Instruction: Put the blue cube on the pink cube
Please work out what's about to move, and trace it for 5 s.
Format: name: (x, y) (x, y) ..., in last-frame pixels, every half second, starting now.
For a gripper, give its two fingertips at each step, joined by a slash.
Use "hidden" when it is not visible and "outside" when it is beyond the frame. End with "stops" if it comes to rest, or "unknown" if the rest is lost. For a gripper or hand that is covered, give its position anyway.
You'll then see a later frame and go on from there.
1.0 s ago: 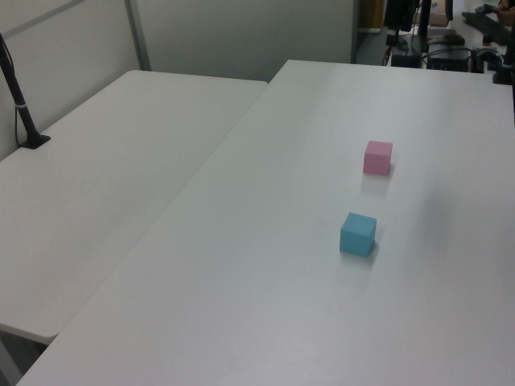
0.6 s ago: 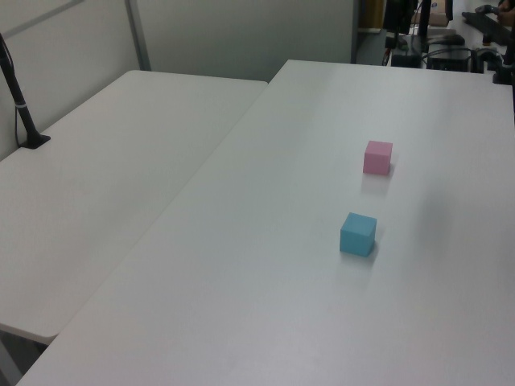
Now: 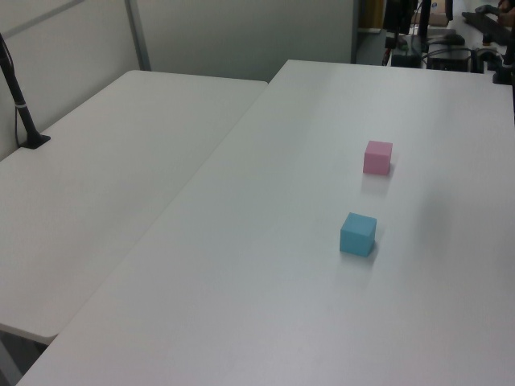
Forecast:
blue cube: (358, 234) (358, 234) (358, 234) (358, 234) (358, 234) (358, 234) (358, 234) (358, 234) (356, 228) (362, 170) (374, 130)
gripper: (404, 34)/(391, 48) (405, 39)/(396, 53) (409, 53)/(413, 68) (398, 106)/(407, 121) (383, 162)/(383, 180) (379, 189)/(371, 215) (370, 204)/(357, 230) (368, 214)/(355, 239) (362, 218)/(355, 235) (368, 154)/(362, 169) (383, 108)/(379, 119)

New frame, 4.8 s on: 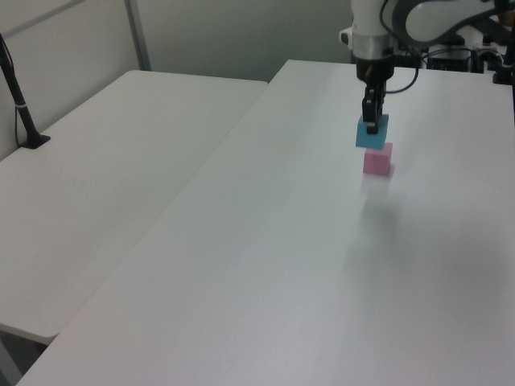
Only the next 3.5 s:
blue cube: (372, 131) (377, 128) (379, 129) (378, 137) stops
gripper: (377, 121)/(373, 134) (389, 103)/(386, 114) (383, 122)/(379, 133) (383, 126)/(380, 138) (386, 117)/(377, 136) (410, 54)/(395, 70) (439, 3)/(421, 10) (424, 7)/(411, 16)

